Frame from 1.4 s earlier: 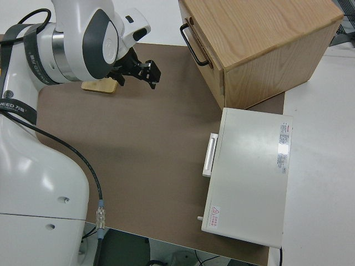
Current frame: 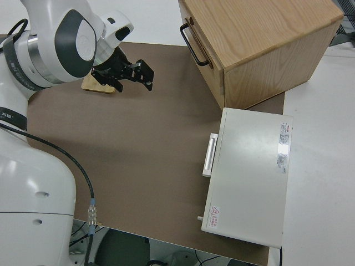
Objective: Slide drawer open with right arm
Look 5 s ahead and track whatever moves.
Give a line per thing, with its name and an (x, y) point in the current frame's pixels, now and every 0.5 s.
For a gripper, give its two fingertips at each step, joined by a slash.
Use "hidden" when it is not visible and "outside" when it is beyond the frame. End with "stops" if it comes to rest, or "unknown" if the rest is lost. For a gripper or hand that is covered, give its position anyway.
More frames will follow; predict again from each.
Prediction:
black robot gripper: (150, 90)/(120, 91) (145, 74)/(127, 84) (141, 59)/(134, 76) (138, 45)/(142, 68) (154, 41)/(159, 64) (171, 38)/(175, 59) (185, 34)/(189, 54) (189, 32)/(192, 45) (192, 31)/(195, 39) stops

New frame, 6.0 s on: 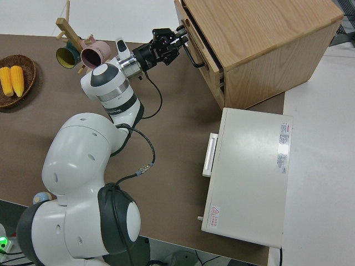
wooden drawer with black handle: (236, 32) (223, 38) (210, 44) (194, 51) (177, 59) (168, 63) stops
small green packet: hidden hidden (192, 63) (178, 69) (161, 76) (152, 81) stops
black robot gripper: (185, 31)/(187, 39) (173, 38)/(174, 44) (160, 45)/(161, 50) (144, 52)/(146, 57) (127, 59)/(129, 64) (117, 62)/(120, 69) (114, 61)/(118, 72) (108, 63)/(114, 76) (102, 65)/(110, 81) (92, 72)/(92, 86) (84, 79)/(74, 91)

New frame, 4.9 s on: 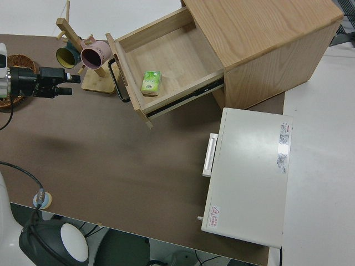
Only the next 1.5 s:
black robot gripper: (80, 79)/(72, 91) (110, 81)/(91, 88) (140, 83)/(109, 84) (165, 90)/(132, 88)

